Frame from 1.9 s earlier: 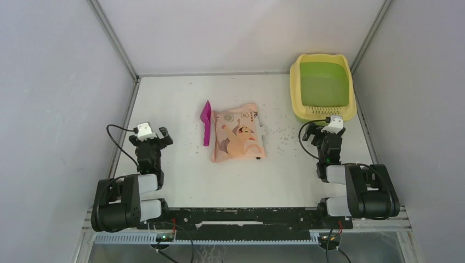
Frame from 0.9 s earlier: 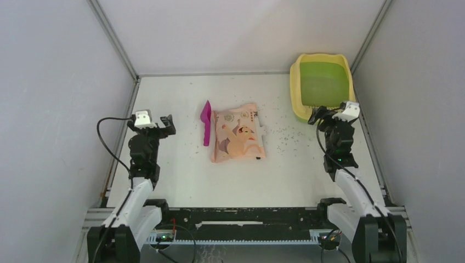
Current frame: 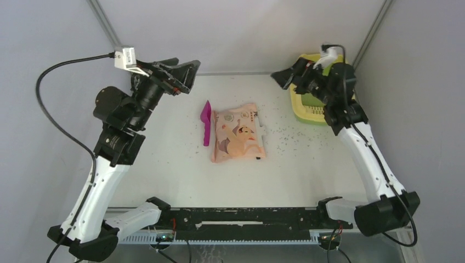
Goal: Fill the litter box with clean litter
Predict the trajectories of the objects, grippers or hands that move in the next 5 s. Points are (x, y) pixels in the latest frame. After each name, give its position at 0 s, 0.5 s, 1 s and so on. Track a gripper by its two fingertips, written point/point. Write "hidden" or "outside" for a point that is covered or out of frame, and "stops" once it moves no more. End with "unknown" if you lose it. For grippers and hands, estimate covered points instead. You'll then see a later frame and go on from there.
pink cat litter bag: (238, 133) (238, 133) (238, 133) (238, 133) (238, 133) (238, 133) (233, 134) (250, 116) (253, 122) (251, 127) (257, 129)
white bag sealing clip: (261, 131) (261, 131) (261, 131) (261, 131) (261, 131) (261, 131) (258, 132) (256, 104) (256, 107) (250, 113) (264, 120)
robot's left gripper: (179, 58)/(198, 59) (196, 106)/(211, 103) (204, 119)/(221, 115) (207, 133)/(225, 130) (207, 136)/(223, 132) (208, 137)/(224, 132) (212, 141)/(228, 136) (212, 147)/(228, 141) (217, 150)/(234, 145) (219, 149)/(235, 144) (227, 155)/(243, 150)
robot's right gripper: (274, 74)/(289, 77) (259, 126)/(275, 125) (259, 136)/(274, 137) (253, 131)/(264, 133) (258, 129)/(270, 132) (253, 138)/(264, 142) (249, 152)/(249, 152) (250, 128)/(250, 128) (256, 134)/(256, 134) (254, 140)/(254, 140) (249, 142)/(262, 140)

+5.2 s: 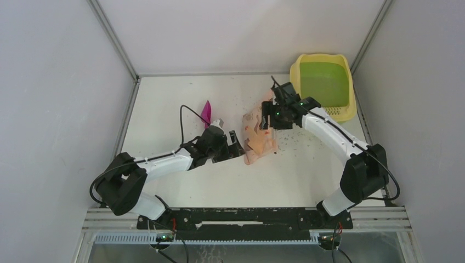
pink cat litter bag: (260, 129) (261, 129) (262, 130) (264, 131) (264, 131) (257, 130) (270, 133) (270, 134) (270, 134) (270, 134) (263, 131)
white bag sealing clip: (272, 124) (276, 125) (278, 125) (280, 127) (280, 126) (261, 124) (248, 128) (269, 138) (307, 150) (298, 150) (299, 151)
robot's left gripper: (228, 156)/(244, 152) (229, 154)/(245, 150) (230, 154)/(246, 149) (230, 154)/(246, 149) (229, 154)/(246, 149) (229, 152)/(246, 147) (219, 156)/(235, 151) (206, 151)/(223, 144) (206, 154)/(223, 148) stops
robot's right gripper: (261, 129)/(276, 129) (270, 117)/(275, 118) (273, 123)/(277, 123) (275, 122)/(281, 122) (277, 123)/(280, 123) (260, 120)/(263, 120) (245, 125)/(248, 125) (269, 133)/(272, 133) (308, 146)/(311, 147) (298, 146)/(311, 152) (277, 138)/(287, 142)

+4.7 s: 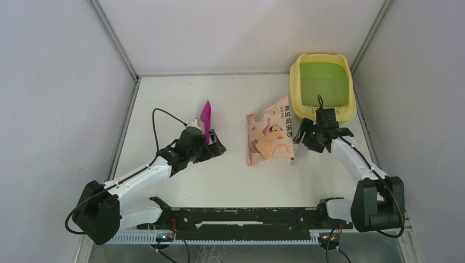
pink cat litter bag: (270, 134) (259, 130) (248, 127) (244, 122) (240, 116) (236, 109) (248, 127) (248, 134) stops
robot's left gripper: (208, 154)/(224, 148) (207, 155)/(224, 149) (199, 153)/(216, 146) (193, 151)/(210, 143) (192, 152)/(209, 144) (187, 154)/(204, 146) (190, 154)/(208, 146) (202, 156)/(220, 150) (208, 155)/(225, 148) (208, 152)/(225, 145) (220, 138)/(233, 134)
robot's right gripper: (294, 142)/(308, 148) (262, 137)/(271, 140) (237, 131)/(244, 134) (232, 131)/(232, 131) (237, 99)/(237, 99) (237, 85)/(237, 85) (265, 139)/(265, 139) (254, 154)/(254, 154) (244, 162)/(252, 162) (245, 160)/(256, 158) (257, 148)/(268, 151)

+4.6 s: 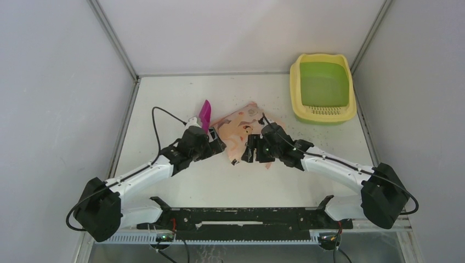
robot's left gripper: (208, 152)/(225, 145) (226, 133)/(236, 130) (238, 133)/(244, 132) (237, 138)/(244, 137) (237, 138)/(243, 138) (236, 141)/(243, 140) (234, 144)/(241, 144) (233, 145)/(239, 144) (231, 146)/(237, 145) (229, 147)/(236, 147) (227, 148)/(233, 147)
robot's right gripper: (243, 159)/(256, 158) (267, 138)/(278, 142) (277, 137)/(286, 139) (278, 135)/(287, 137) (259, 147)/(268, 148) (246, 156)/(252, 161) (243, 154)/(249, 158) (243, 152)/(248, 156) (238, 157)/(242, 160) (238, 154)/(241, 157) (236, 152)/(238, 155)

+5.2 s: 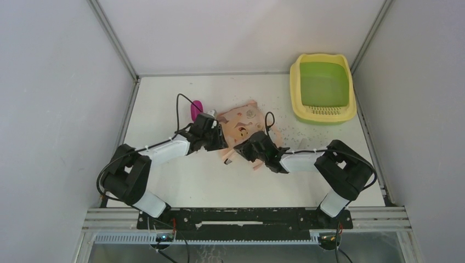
pink cat litter bag: (246, 134) (246, 137) (246, 140) (246, 141) (247, 141) (247, 141) (240, 143) (236, 143) stops
robot's left gripper: (221, 147)/(228, 146) (215, 146)/(222, 145) (213, 147)/(220, 146) (214, 148)/(221, 147) (214, 149)/(221, 148) (221, 137)/(226, 137) (227, 124)/(232, 123) (237, 120)/(242, 119) (213, 113)/(228, 108) (205, 146)/(217, 136) (207, 149)/(212, 143)
robot's right gripper: (236, 147)/(237, 149) (236, 139)/(236, 139) (242, 157)/(242, 157) (236, 162)/(248, 162) (269, 127)/(282, 128) (272, 129)/(279, 130) (264, 144)/(269, 144) (256, 155)/(263, 154) (248, 135)/(255, 134) (232, 149)/(235, 147) (232, 153)/(235, 152)

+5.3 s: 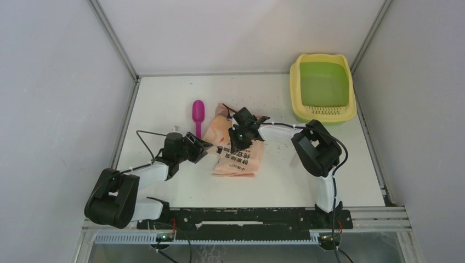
robot's left gripper: (207, 151)/(212, 144) (208, 151)/(213, 143) (213, 152)/(217, 145) (213, 150)/(217, 142) (215, 147)/(218, 140) (218, 144)/(218, 144) (219, 137)/(219, 137) (220, 134)/(221, 133) (221, 138)/(222, 135) (222, 138)/(222, 138) (224, 133)/(224, 133)
robot's right gripper: (232, 153)/(235, 152) (231, 152)/(234, 151) (231, 152)/(234, 151) (231, 152)/(233, 151) (231, 152)/(233, 151) (231, 152)/(233, 151) (241, 146)/(250, 145) (250, 142)/(260, 141) (250, 147)/(261, 146) (251, 151)/(257, 151) (249, 145)/(260, 144)

